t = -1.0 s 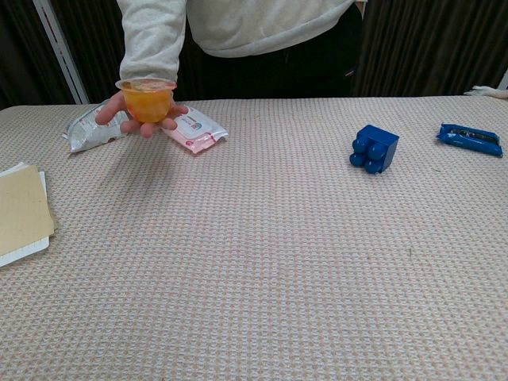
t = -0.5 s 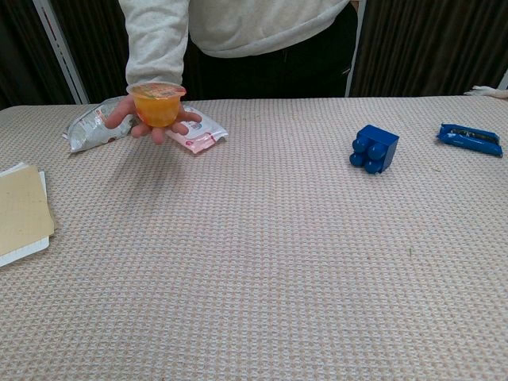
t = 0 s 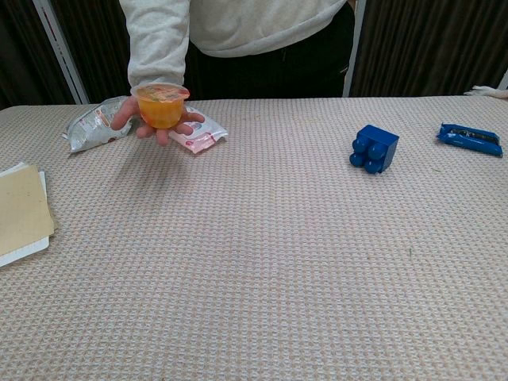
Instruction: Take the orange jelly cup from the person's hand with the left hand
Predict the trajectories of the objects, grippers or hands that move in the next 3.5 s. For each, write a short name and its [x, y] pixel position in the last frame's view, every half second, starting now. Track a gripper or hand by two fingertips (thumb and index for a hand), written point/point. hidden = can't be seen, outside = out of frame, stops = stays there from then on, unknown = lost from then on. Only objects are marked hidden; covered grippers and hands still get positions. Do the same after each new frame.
orange jelly cup: [160, 104] [160, 104] [158, 103] [158, 102] [171, 99] [181, 95] [138, 112] [21, 201]
robot gripper: outside [39, 136]/[69, 59] [133, 109]/[151, 52] [166, 122]/[176, 77] [188, 119]/[193, 82] [202, 114]/[205, 75] [162, 135]/[174, 92] [37, 232]/[63, 194]
person's hand: [113, 127]/[140, 136] [113, 127]/[139, 136] [112, 126]/[137, 135] [112, 126]/[139, 134] [117, 134]/[148, 145] [115, 135]/[146, 150] [112, 129]/[141, 145] [107, 122]/[136, 139]

